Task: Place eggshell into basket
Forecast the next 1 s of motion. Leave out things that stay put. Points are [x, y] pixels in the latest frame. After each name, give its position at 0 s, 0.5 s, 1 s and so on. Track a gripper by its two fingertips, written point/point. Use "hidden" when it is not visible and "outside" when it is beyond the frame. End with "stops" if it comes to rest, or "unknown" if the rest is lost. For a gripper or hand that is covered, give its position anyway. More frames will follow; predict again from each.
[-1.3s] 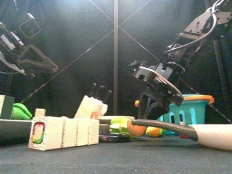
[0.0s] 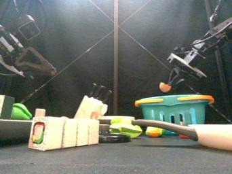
brown eggshell: [165, 87] [164, 95] hidden
right gripper: [168, 86]/[170, 86] [167, 94]/[169, 94] [167, 100]/[170, 100]

